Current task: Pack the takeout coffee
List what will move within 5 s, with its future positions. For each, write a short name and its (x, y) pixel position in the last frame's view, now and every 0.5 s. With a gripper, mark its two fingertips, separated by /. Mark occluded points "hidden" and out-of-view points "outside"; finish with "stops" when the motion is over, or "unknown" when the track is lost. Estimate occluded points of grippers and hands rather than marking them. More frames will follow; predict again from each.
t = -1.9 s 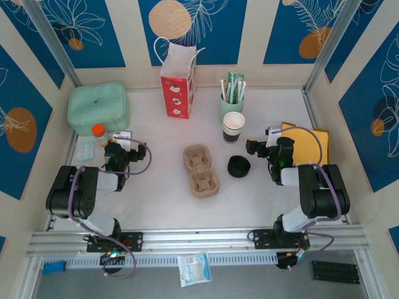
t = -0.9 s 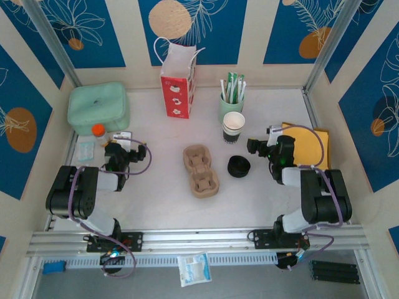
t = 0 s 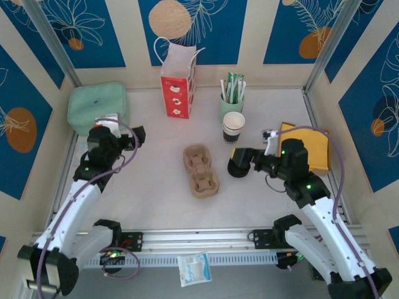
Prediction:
brown pulp cup carrier: (201, 171) (200, 170) (191, 164) (171, 151) (162, 146) stops
robot's left gripper: (117, 129)/(140, 127) (135, 148)/(156, 147) (142, 152)/(163, 151) (141, 151)/(162, 151) (141, 152)/(162, 152) (149, 145)/(170, 146) (181, 146)/(202, 152) (187, 150)/(209, 156) stops
robot's right gripper: (234, 150)/(249, 151) (214, 194)/(233, 195) (196, 178)/(215, 182) (167, 158)/(186, 160) (154, 151)/(172, 150) (187, 125)/(204, 125) (241, 112)/(252, 116) (243, 116)/(249, 117) (242, 117)/(248, 118) (243, 118)/(245, 118) (244, 118)/(244, 118)

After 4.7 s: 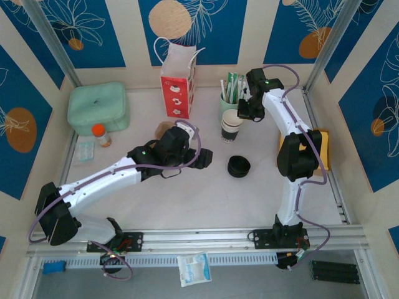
brown paper cup: (232, 121) (234, 117) (230, 117) (225, 118) (220, 136) (216, 158) (211, 181) stops
robot's left gripper: (188, 149)/(209, 155) (188, 149)/(209, 155) (188, 149)/(209, 155) (183, 148)/(205, 153) (164, 158)/(185, 162) (162, 162)/(184, 165) (164, 164)/(186, 168) (166, 166)/(188, 170) (168, 166)/(189, 170) stops
robot's right gripper: (244, 118)/(244, 118) (245, 115)/(245, 115) (248, 109)/(248, 109) (243, 109)/(243, 109) (220, 154)/(220, 154) (221, 174)/(221, 174) (224, 174)/(224, 174) (222, 174)/(231, 173) (235, 162)/(246, 160) (229, 162)/(239, 159) (230, 165)/(238, 162)

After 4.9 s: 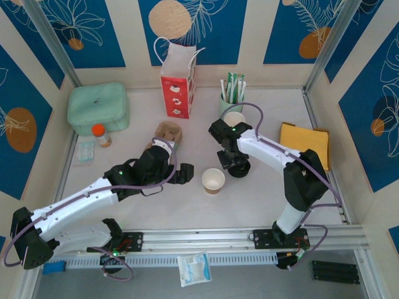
black plastic lid: (239, 165) (240, 164) (237, 154) (229, 136) (221, 120) (214, 112) (208, 114) stops
robot's left gripper: (169, 165)/(191, 169) (169, 165)/(191, 169) (169, 165)/(191, 169) (175, 155)/(196, 156) (189, 130)/(199, 123) (198, 118)/(198, 107) (204, 115)/(199, 103) (207, 115)/(202, 103) stops
robot's right gripper: (229, 165)/(238, 161) (233, 164)/(235, 163) (231, 158)/(231, 157) (230, 132)/(230, 132) (220, 115)/(220, 115) (215, 112)/(215, 112) (210, 113)/(210, 113) stops

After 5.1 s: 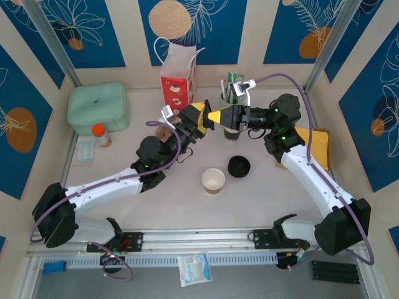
black plastic lid: (208, 115) (207, 119) (202, 128) (202, 145) (211, 165) (214, 176) stops
robot's left gripper: (208, 114)/(203, 105) (207, 117)/(204, 108) (193, 125)/(197, 118) (193, 138)/(209, 136) (203, 159)/(220, 163) (207, 168)/(224, 174) (207, 169)/(224, 176) (208, 169)/(225, 176) (206, 168)/(225, 176) (193, 156)/(215, 162) (175, 166)/(197, 168)
robot's right gripper: (209, 115)/(208, 115) (213, 114)/(211, 114) (227, 129)/(228, 130) (227, 165)/(235, 168) (229, 178)/(240, 180) (231, 182)/(242, 184) (231, 182)/(242, 184) (231, 181)/(243, 183) (232, 182)/(244, 184) (230, 181)/(242, 182) (225, 176)/(238, 178)

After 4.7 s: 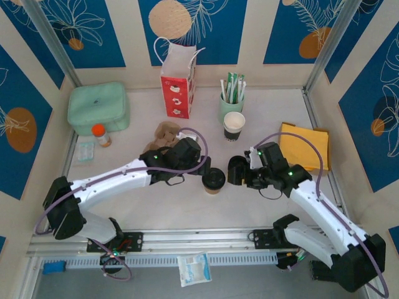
robot's left gripper: (183, 158)/(205, 161) (177, 171)/(198, 173) (183, 172)/(203, 173) (182, 175)/(202, 177) (182, 177)/(202, 177) (183, 177)/(202, 177) (182, 177)/(201, 177) (182, 175)/(202, 176) (187, 166)/(207, 168) (187, 167)/(207, 169) (182, 170)/(203, 172)
robot's right gripper: (228, 178)/(240, 180) (223, 176)/(237, 177) (222, 176)/(235, 177) (221, 175)/(234, 176) (219, 176)/(232, 177) (219, 176)/(231, 177) (219, 171)/(231, 172) (227, 183)/(234, 185) (226, 182)/(232, 184) (223, 181)/(229, 182) (219, 173)/(224, 174)

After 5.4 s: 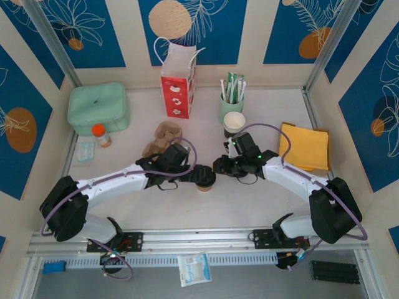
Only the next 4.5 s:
robot's left gripper: (180, 172)/(201, 173) (180, 172)/(200, 173) (180, 172)/(201, 173) (180, 172)/(201, 173) (179, 171)/(200, 171) (180, 169)/(201, 169) (178, 162)/(199, 162) (153, 163)/(172, 157) (150, 169)/(168, 163) (150, 170)/(168, 163)
robot's right gripper: (214, 170)/(219, 171) (215, 165)/(222, 166) (218, 180)/(225, 181) (215, 182)/(222, 183) (212, 181)/(218, 183) (212, 175)/(221, 176) (208, 172)/(222, 172) (196, 173)/(214, 166) (198, 177)/(215, 169) (198, 178)/(213, 170)

